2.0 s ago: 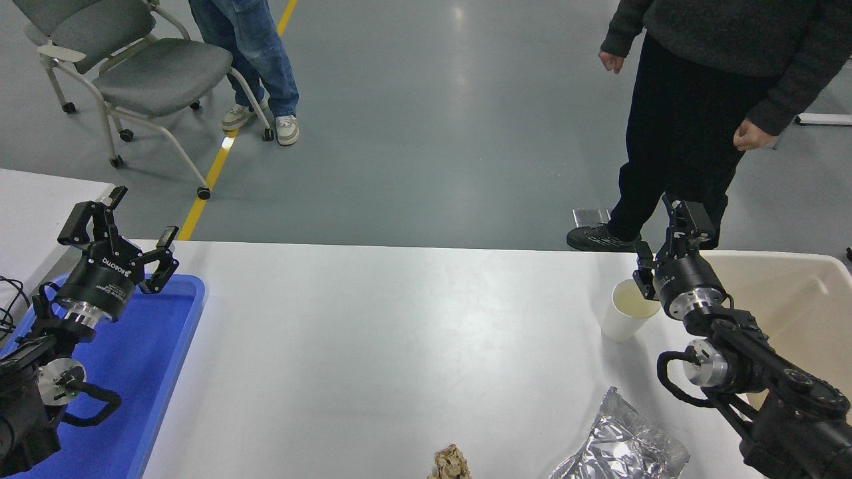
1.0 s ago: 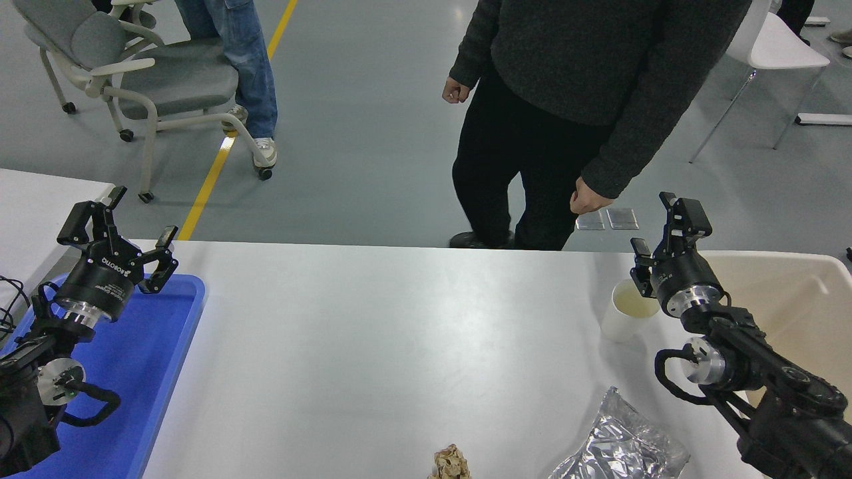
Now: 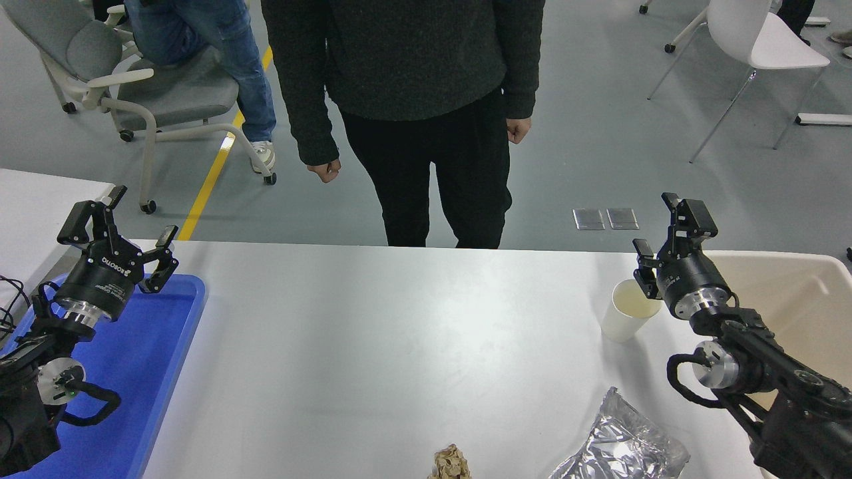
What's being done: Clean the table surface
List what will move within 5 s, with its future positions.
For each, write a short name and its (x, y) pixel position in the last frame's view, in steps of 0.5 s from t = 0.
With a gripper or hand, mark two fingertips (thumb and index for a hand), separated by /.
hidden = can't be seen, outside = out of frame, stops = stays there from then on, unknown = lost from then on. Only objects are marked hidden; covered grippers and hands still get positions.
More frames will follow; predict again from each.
white paper cup: (628, 310) (628, 310) (628, 310) (628, 310) (628, 310) (628, 310) (628, 311) (627, 312) (630, 311) (642, 306) (681, 283)
left hand: (337, 172)/(329, 181) (367, 186)/(359, 196) (373, 196)/(365, 206) (359, 221)/(351, 230) (335, 236)/(329, 243) (335, 233)/(328, 242) (339, 232)/(331, 241) (338, 234)/(330, 243) (340, 234)/(332, 244) (343, 236)/(337, 245) (349, 236)/(342, 245)
right hand: (509, 134)/(515, 142) (514, 135)/(521, 143) (520, 142)/(529, 151) (508, 144)/(518, 152) (486, 164)/(497, 170) stops
robot's right gripper: (667, 193)/(640, 234) (634, 204)/(632, 245) (622, 288)/(652, 316) (654, 298)/(697, 321) (632, 293)/(674, 316) (622, 300)/(665, 321) (622, 304)/(657, 320) (637, 312)/(645, 316) (640, 312)/(640, 312) (651, 307)/(651, 307) (703, 280)/(703, 280)

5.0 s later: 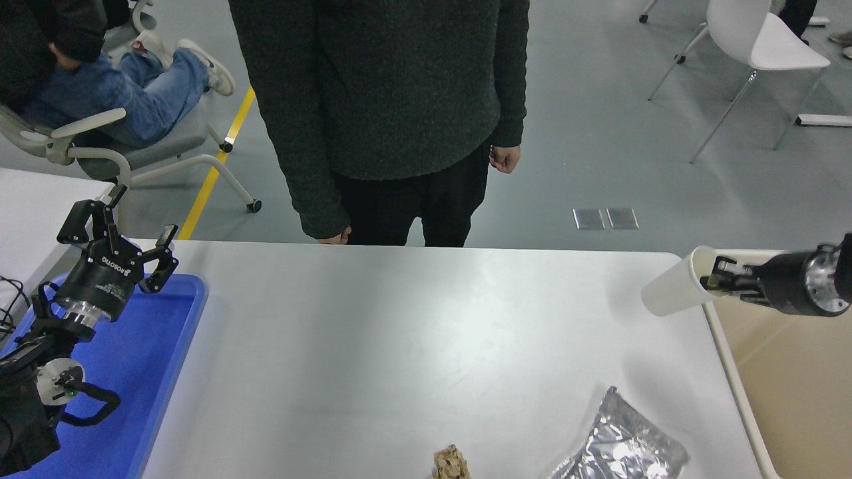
white paper cup: (682, 282) (769, 249) (795, 237) (815, 231) (847, 230) (845, 263) (838, 281) (825, 303) (815, 309) (798, 322) (779, 337)
robot's right gripper: (705, 279)/(705, 279) (781, 249)/(781, 249) (809, 235)/(809, 235) (829, 231)/(829, 231) outside outside outside (844, 311)/(844, 311) (830, 314)/(830, 314) (793, 336)/(793, 336) (783, 348)/(785, 349)

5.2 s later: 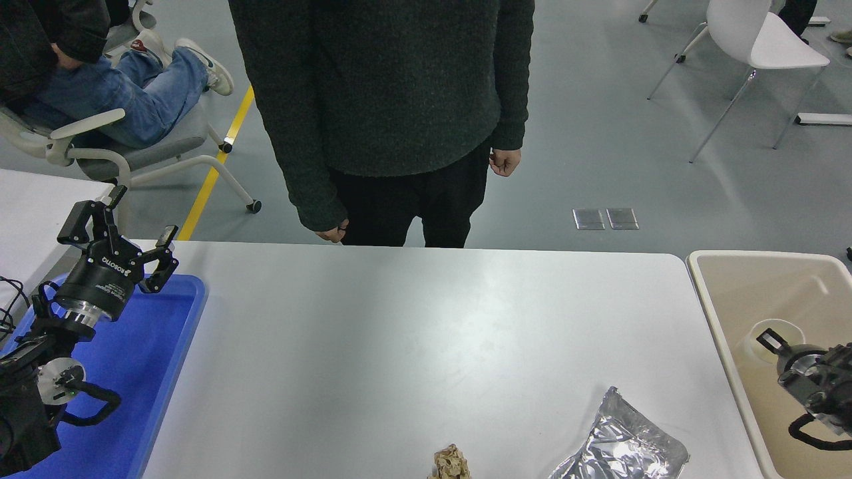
robot's right gripper: (762, 332)/(809, 370) (763, 321)/(808, 359) (765, 307)/(804, 349) (751, 254)/(769, 301) (709, 178)/(702, 230) (666, 166)/(643, 216) (641, 182)/(616, 228) (647, 189)/(622, 234) (651, 194)/(633, 239) (653, 224)/(666, 261) (668, 279)/(705, 292)

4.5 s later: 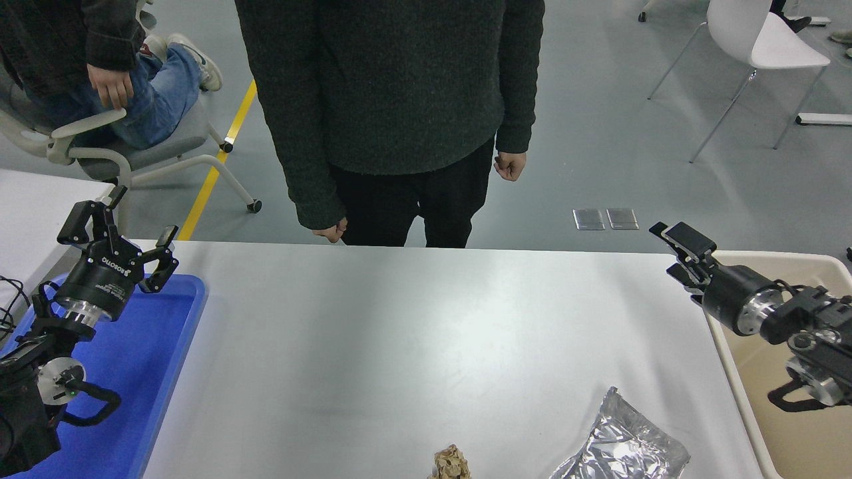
crumpled aluminium foil tray: (619, 450) (619, 450) (619, 450) (619, 450) (619, 450) (619, 450) (619, 450) (620, 448) (618, 438) (624, 421) (666, 375)
robot's right gripper: (653, 224)/(667, 261) (668, 280)/(706, 293) (658, 350)/(699, 331) (655, 400)/(692, 373) (656, 433)/(693, 411) (640, 442)/(673, 425) (632, 441)/(663, 428) (641, 437)/(651, 433) (658, 441)/(658, 441) (667, 437)/(667, 437) (708, 394)/(708, 394)

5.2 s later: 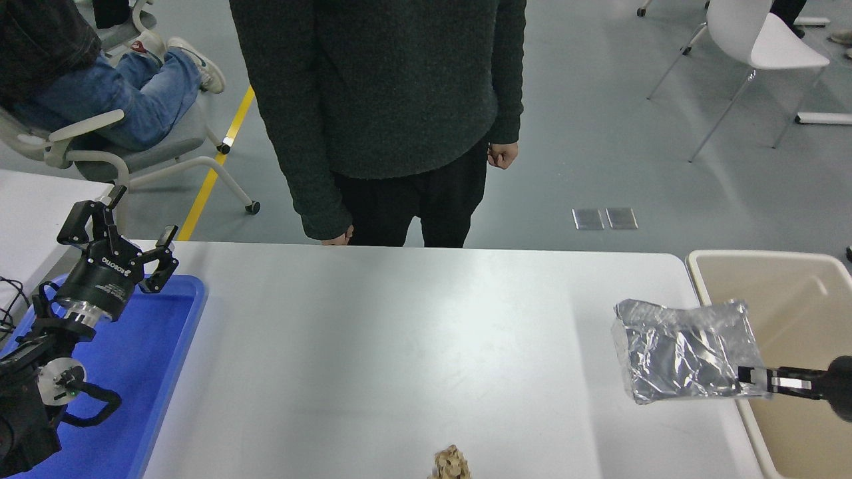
crumpled aluminium foil tray: (690, 351) (753, 278) (764, 266) (765, 261) (778, 231) (803, 187) (817, 170) (811, 195) (816, 219) (809, 273) (794, 314)
left hand: (351, 236)/(345, 246) (351, 236)/(345, 246) (353, 234)/(346, 245) (353, 234)/(346, 245) (353, 234)/(346, 245) (353, 236)/(346, 246) (358, 237)/(352, 246) (363, 239)/(356, 247) (373, 239)/(366, 247) (403, 242)/(391, 250) (408, 242)/(396, 250)
robot's right gripper: (734, 371)/(734, 371) (802, 304)/(802, 304) (816, 294)/(816, 294) (818, 293)/(818, 293) (835, 272)/(835, 272) outside outside outside outside outside (835, 366)/(835, 366)

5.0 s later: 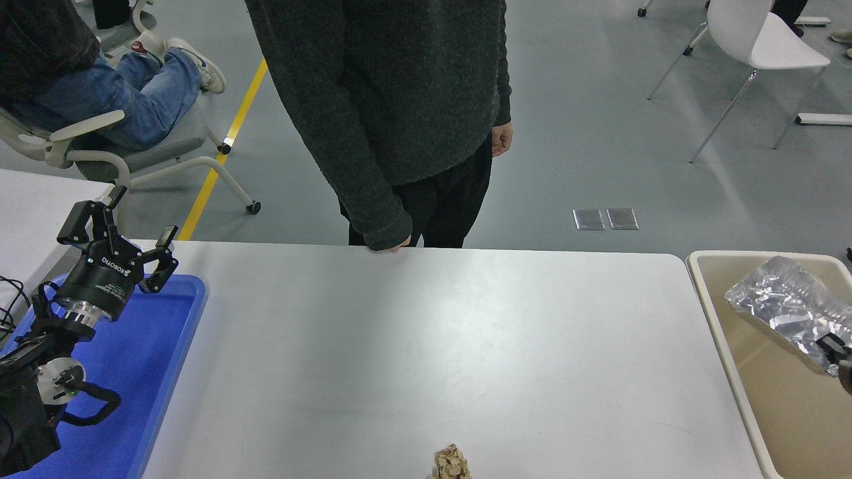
crumpled aluminium foil tray: (795, 314) (783, 331) (783, 333) hidden hidden hidden hidden hidden hidden hidden hidden
left hand: (409, 242)/(397, 250) (393, 245)/(380, 253) (386, 245)/(372, 253) (384, 243)/(371, 252) (381, 236)/(368, 247) (376, 226)/(365, 238) (376, 217)/(366, 225) (390, 211)/(382, 221) (417, 215)/(412, 225) (428, 235)/(419, 241) (417, 247)/(403, 254)
right hand: (493, 148)/(495, 156) (491, 153)/(495, 161) (491, 155)/(495, 162) (491, 156)/(495, 163) (490, 158)/(495, 165) (494, 160)/(499, 168) (504, 157)/(510, 165) (512, 156)/(518, 164) stops
robot's right gripper: (835, 366)/(835, 366) (818, 381)/(818, 381) (803, 367)/(834, 401) (803, 347)/(842, 396) (793, 311)/(822, 361) (768, 252)/(774, 305) (696, 191)/(672, 239) (663, 181)/(627, 223) (664, 180)/(631, 222) (646, 192)/(623, 233) (643, 195)/(622, 236)

